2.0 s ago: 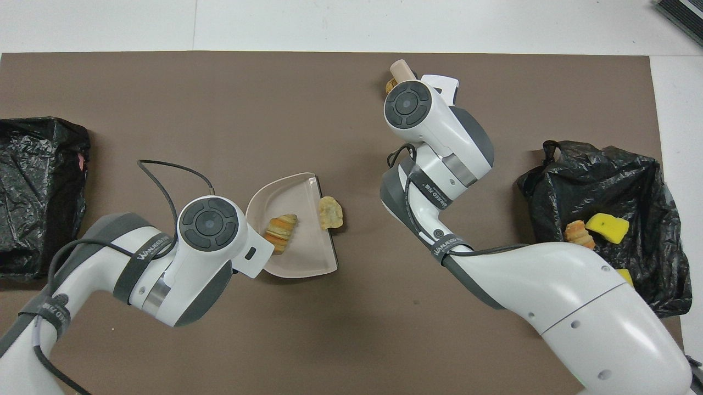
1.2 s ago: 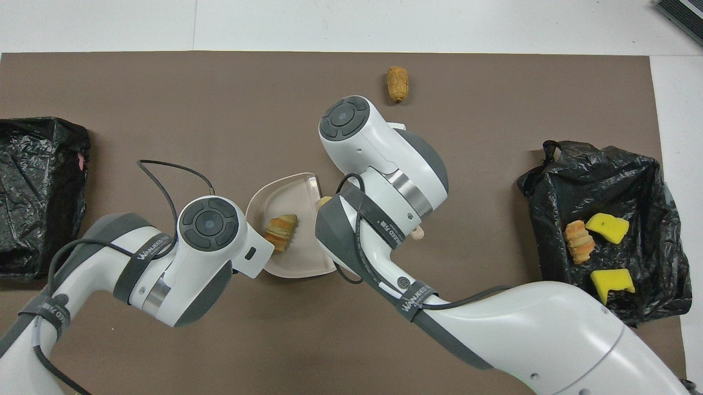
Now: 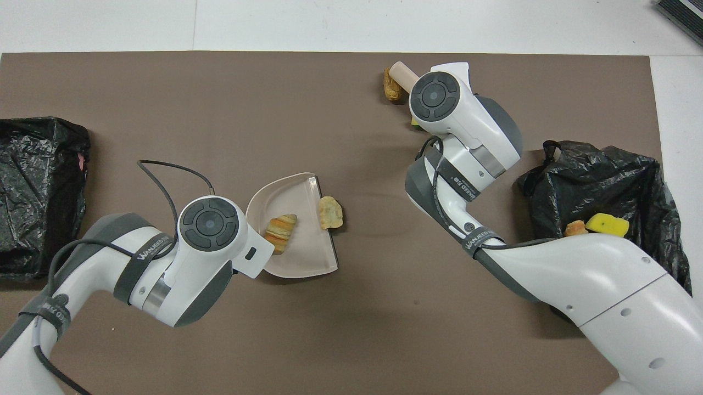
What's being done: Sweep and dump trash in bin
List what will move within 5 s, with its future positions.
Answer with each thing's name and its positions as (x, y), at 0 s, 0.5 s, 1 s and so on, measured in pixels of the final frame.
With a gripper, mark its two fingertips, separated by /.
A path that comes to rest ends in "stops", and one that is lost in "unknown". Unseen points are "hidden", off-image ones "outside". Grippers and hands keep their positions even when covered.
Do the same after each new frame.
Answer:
beige dustpan: (280, 227) (280, 227) (280, 227) (279, 225) (279, 225) (278, 225) (278, 225) (277, 225) (274, 227) (262, 225) (170, 210)
beige hand brush: (444, 116) (403, 151) (357, 217) (393, 196) (375, 195) (331, 228) (317, 243) (313, 247) (341, 232) (343, 241) (320, 294)
golden brown nugget: (393, 86) (355, 125) (325, 171) (324, 170) (324, 170) (288, 197) (276, 199) (271, 200) (271, 202) (261, 199) (176, 179)
striped croissant: (280, 232) (280, 232) (280, 232) (278, 230) (278, 230) (274, 230) (274, 229) (272, 231) (271, 233) (260, 230) (169, 213)
pale bread piece: (330, 213) (330, 213) (328, 213) (327, 213) (327, 213) (295, 236) (286, 251) (280, 253) (279, 256) (267, 254) (173, 237)
yellow-green sponge piece: (425, 120) hidden (342, 224) (367, 198) (349, 191) (308, 224) (299, 251) (298, 261) (311, 259) (299, 258) (205, 247)
robot's left gripper: (228, 248)/(225, 235) (228, 248)/(225, 235) (228, 248)/(225, 235) (227, 252)/(223, 239) (227, 253)/(223, 240) (227, 253)/(223, 240) (227, 253)/(223, 240) (227, 251)/(223, 238) (224, 250)/(222, 237) (209, 243)/(208, 230) (107, 222)/(107, 207)
robot's right gripper: (463, 124)/(455, 132) (429, 170)/(421, 178) (399, 228)/(392, 237) (415, 218)/(405, 225) (385, 216)/(375, 220) (346, 251)/(335, 255) (330, 269)/(319, 272) (330, 271)/(319, 274) (354, 257)/(342, 259) (360, 270)/(347, 270) (320, 331)/(308, 332)

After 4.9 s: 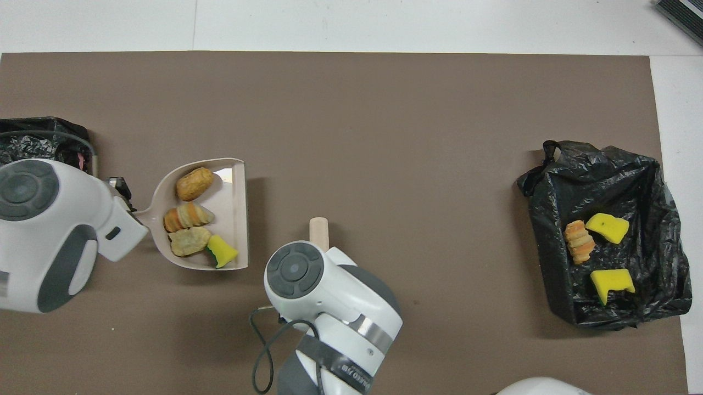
beige dustpan: (187, 214) (44, 177) (1, 202) hidden hidden hidden (40, 165) (156, 147) (240, 137) (271, 134) (290, 150)
beige hand brush: (322, 291) (305, 316) (310, 321) stops
golden brown nugget: (194, 183) (35, 146) hidden hidden (3, 156) (5, 157) hidden hidden (5, 157) stops
striped croissant: (187, 216) (38, 185) hidden hidden (14, 205) (19, 204) (19, 204) hidden hidden (19, 204) (19, 204)
pale bread piece: (190, 240) (44, 211) hidden hidden (1, 192) (0, 194) hidden hidden (0, 194) stops
yellow-green sponge piece: (221, 251) (84, 218) hidden hidden (9, 247) (9, 247) (9, 247) (9, 247) hidden (9, 247) (9, 247)
robot's left gripper: (121, 224)/(121, 209) outside outside outside outside outside outside (103, 191)/(90, 179) (235, 180)/(220, 178) (277, 166)/(263, 167) (301, 184)/(286, 184)
robot's right gripper: (325, 324)/(313, 324) (308, 347)/(296, 348) (319, 344)/(290, 346) (349, 306)/(301, 310) (423, 221)/(374, 233) (491, 173)/(441, 188) (549, 145)/(495, 159) (601, 144)/(543, 150) (648, 157)/(586, 164) (676, 176)/(615, 178) (673, 197)/(613, 196)

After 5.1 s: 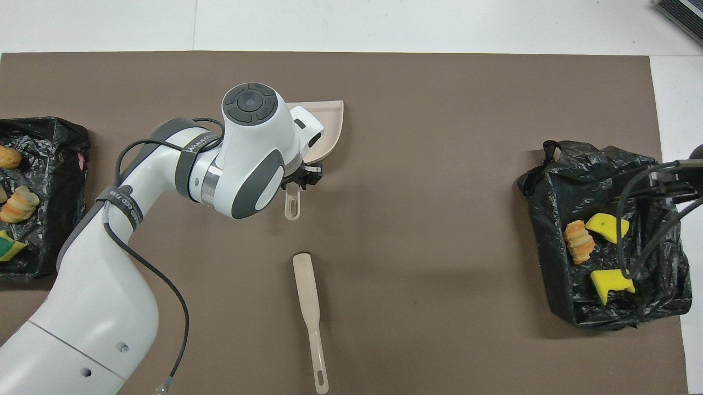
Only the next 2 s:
robot's left gripper: (303, 183)/(284, 184) (267, 172)/(223, 172) (151, 189)/(95, 183) (73, 178)/(4, 171) (64, 179)/outside

